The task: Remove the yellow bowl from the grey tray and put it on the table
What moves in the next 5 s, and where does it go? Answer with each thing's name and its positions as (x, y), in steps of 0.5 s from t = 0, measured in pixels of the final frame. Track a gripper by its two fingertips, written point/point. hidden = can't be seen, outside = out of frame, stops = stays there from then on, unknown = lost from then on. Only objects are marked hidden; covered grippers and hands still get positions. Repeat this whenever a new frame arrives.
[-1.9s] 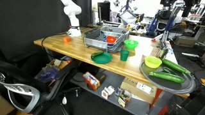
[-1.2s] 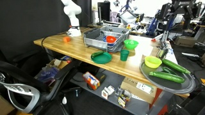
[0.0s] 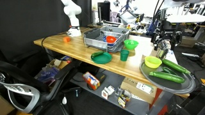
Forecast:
yellow bowl: (153, 62) (153, 62) (153, 62) (153, 62) (153, 62) (153, 62) (152, 62) (150, 60) (148, 57) (145, 54) (139, 54)
gripper: (171, 50)/(156, 50) (167, 53)/(153, 53) (157, 58)/(145, 58) (152, 61)/(141, 60) (148, 61)/(143, 61) (146, 61)/(145, 61) (146, 60)/(145, 60) (144, 58)/(144, 58) (142, 56)/(142, 56) (141, 53)/(141, 53) (136, 54)/(135, 54)

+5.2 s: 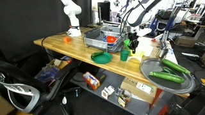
yellow bowl: (137, 54) (137, 53) (134, 51) (131, 49) (128, 48) (127, 49) stops
gripper: (134, 53)/(134, 53) (134, 53)/(134, 53) (134, 52)/(134, 52) (132, 49)/(132, 49) (128, 49)/(128, 50) (128, 51)/(128, 52) (128, 51)/(129, 54) (128, 46)/(131, 51) (130, 44)/(132, 50) (134, 42)/(135, 49) (137, 43)/(137, 50)

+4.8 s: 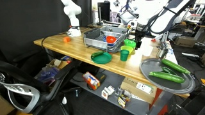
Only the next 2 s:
gripper: (135, 42)/(136, 49) (140, 42)/(141, 50) (147, 44)/(148, 52) (154, 48)/(155, 57) (155, 48)/(155, 57)

